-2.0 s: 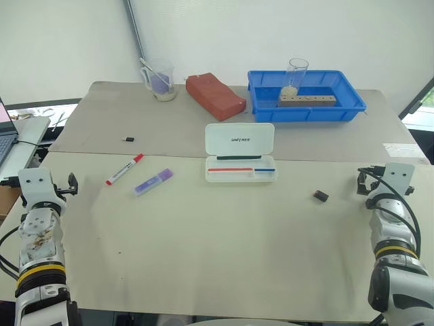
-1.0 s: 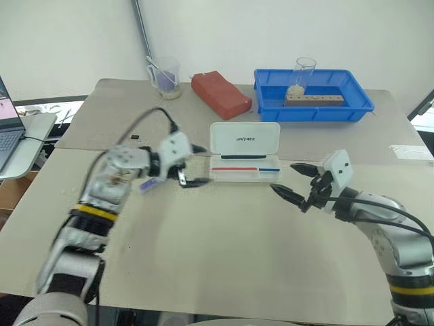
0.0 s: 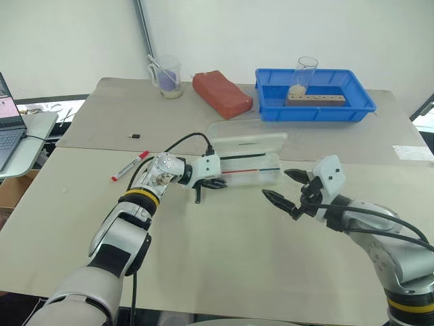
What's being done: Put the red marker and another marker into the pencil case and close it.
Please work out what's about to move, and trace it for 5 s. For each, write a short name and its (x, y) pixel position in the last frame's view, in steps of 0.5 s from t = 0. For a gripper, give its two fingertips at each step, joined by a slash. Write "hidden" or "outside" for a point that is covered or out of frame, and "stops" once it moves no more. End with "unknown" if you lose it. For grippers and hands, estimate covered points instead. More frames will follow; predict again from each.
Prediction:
translucent white pencil case: (248, 158) (243, 182) (236, 201) (234, 196) (234, 193) (233, 190) (234, 187) stops
left gripper: (227, 186)/(226, 182) (218, 208)/(217, 203) (210, 224)/(210, 220) (208, 223)/(208, 219) (207, 223)/(207, 219) (207, 223)/(206, 219) (209, 219)/(208, 215) (209, 221)/(210, 211) (199, 223)/(203, 192) (165, 175)/(151, 149) (132, 173)/(110, 164)
right gripper: (262, 190)/(283, 171) (259, 204)/(277, 180) (255, 218)/(269, 193) (254, 205)/(264, 187) (253, 187)/(258, 179) (252, 186)/(256, 181) (266, 208)/(277, 190) (267, 200)/(278, 183) (262, 195)/(273, 177) (241, 184)/(251, 162) (209, 179)/(218, 153)

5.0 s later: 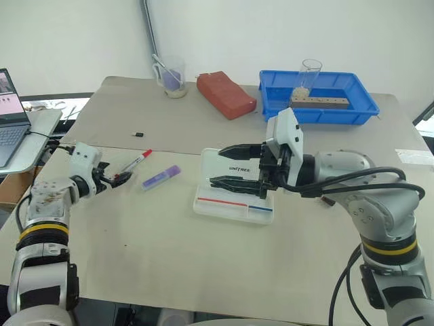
red-capped white marker: (129, 167) (129, 163) (161, 178) (193, 193) (218, 203) (221, 194) stops
purple highlighter marker: (157, 180) (157, 180) (157, 180) (157, 180) (157, 180) hidden hidden (157, 179) (157, 176) (190, 175) (221, 206)
left gripper: (132, 173)/(110, 164) (128, 170)/(122, 168) (155, 184)/(151, 179) (182, 197)/(180, 191) (204, 205)/(204, 198) (209, 197)/(210, 183) (196, 184)/(191, 162) (167, 168)/(154, 149) (157, 182)/(151, 177) (184, 183)/(182, 171) (213, 210)/(215, 196)
right gripper: (209, 179)/(218, 153) (209, 183)/(220, 157) (224, 193)/(235, 168) (238, 202)/(249, 179) (250, 209)/(261, 187) (251, 209)/(262, 188) (246, 205)/(256, 183) (233, 199)/(242, 175) (225, 196)/(233, 172) (242, 205)/(251, 182) (250, 206)/(261, 185)

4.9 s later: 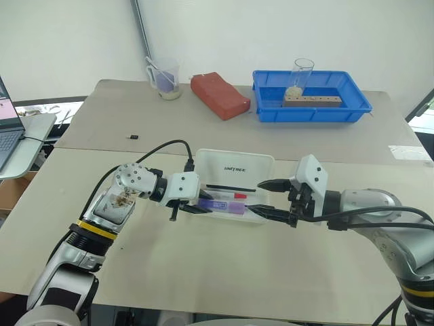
purple highlighter marker: (222, 206) (220, 207) (219, 207) (218, 208) (218, 208) (218, 208) (218, 208) (218, 208) (218, 208) (218, 208) (224, 215)
small black eraser: hidden hidden hidden (322, 197) (303, 195) (284, 194) (269, 204) (262, 214) (260, 216) (260, 216) (267, 218)
left gripper: (213, 211)/(214, 199) (214, 206)/(217, 185) (216, 201)/(221, 171) (226, 200)/(231, 162) (222, 208)/(227, 169) (219, 216)/(224, 177) (212, 228)/(219, 189) (207, 234)/(214, 196) (206, 175)/(204, 142) (209, 132)/(207, 129) (214, 153)/(212, 150)
right gripper: (246, 206)/(257, 185) (264, 204)/(276, 184) (282, 202)/(295, 184) (301, 199)/(313, 185) (288, 197)/(296, 188) (275, 196)/(278, 190) (264, 206)/(266, 201) (258, 220)/(259, 203) (257, 199)/(264, 172) (261, 177)/(278, 151) (261, 176)/(279, 151)

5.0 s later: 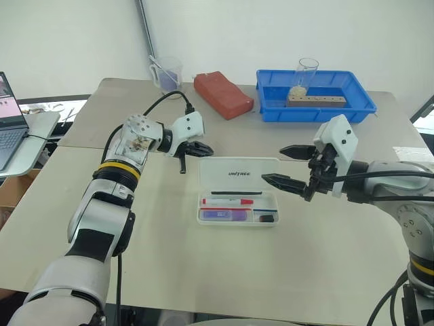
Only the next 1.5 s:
translucent white pencil case: (239, 192) (239, 200) (239, 209) (239, 209)
left gripper: (214, 153)/(212, 150) (219, 181)/(218, 178) (224, 209)/(223, 205) (188, 194)/(179, 175)
right gripper: (261, 176)/(279, 151) (259, 196)/(273, 169) (257, 215)/(267, 188) (274, 203)/(287, 180)

